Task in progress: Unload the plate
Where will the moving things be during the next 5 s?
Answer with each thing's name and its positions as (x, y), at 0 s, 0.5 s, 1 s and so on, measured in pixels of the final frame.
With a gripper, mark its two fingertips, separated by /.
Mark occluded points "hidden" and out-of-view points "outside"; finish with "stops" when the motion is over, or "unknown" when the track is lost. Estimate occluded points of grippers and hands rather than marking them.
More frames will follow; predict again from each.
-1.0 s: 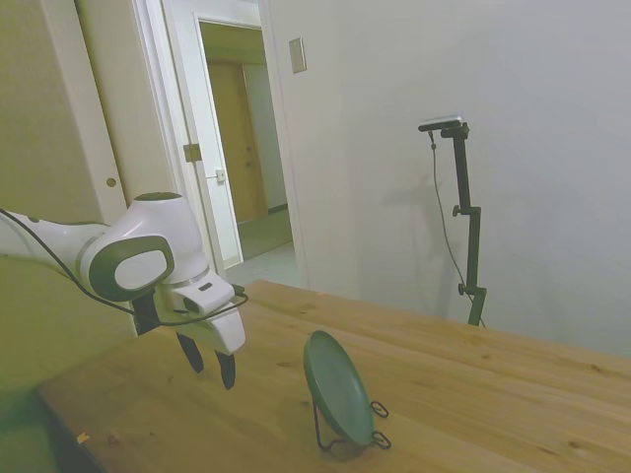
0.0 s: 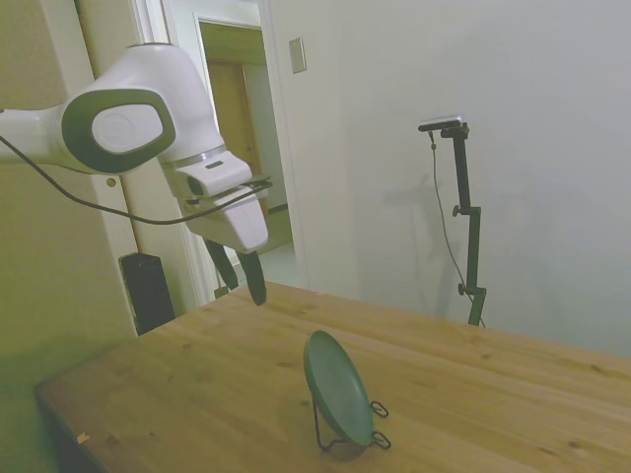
green plate: (338, 388) (338, 388) (338, 388) (338, 388) (338, 388) (338, 388) (338, 388) (339, 389) (339, 391) (347, 367) (361, 327)
gripper: (261, 299)/(236, 285) (332, 322)/(298, 305) (340, 328)/(293, 308) (344, 331)/(294, 313) (346, 356)/(298, 335) (338, 375)/(291, 352) (332, 372)/(289, 350) (317, 362)/(296, 352) (309, 353)/(303, 350) (314, 348)/(314, 348) (317, 308)/(317, 308)

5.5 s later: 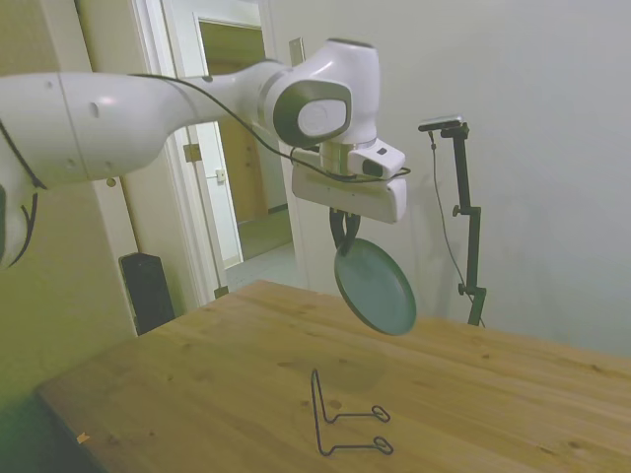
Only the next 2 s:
green plate: (375, 287) (387, 328) (399, 370) (409, 381) (413, 384)
gripper: (344, 251)/(344, 251) (361, 294)/(361, 294) (374, 337)/(374, 337) (378, 350)/(378, 350) (383, 347)/(379, 345)

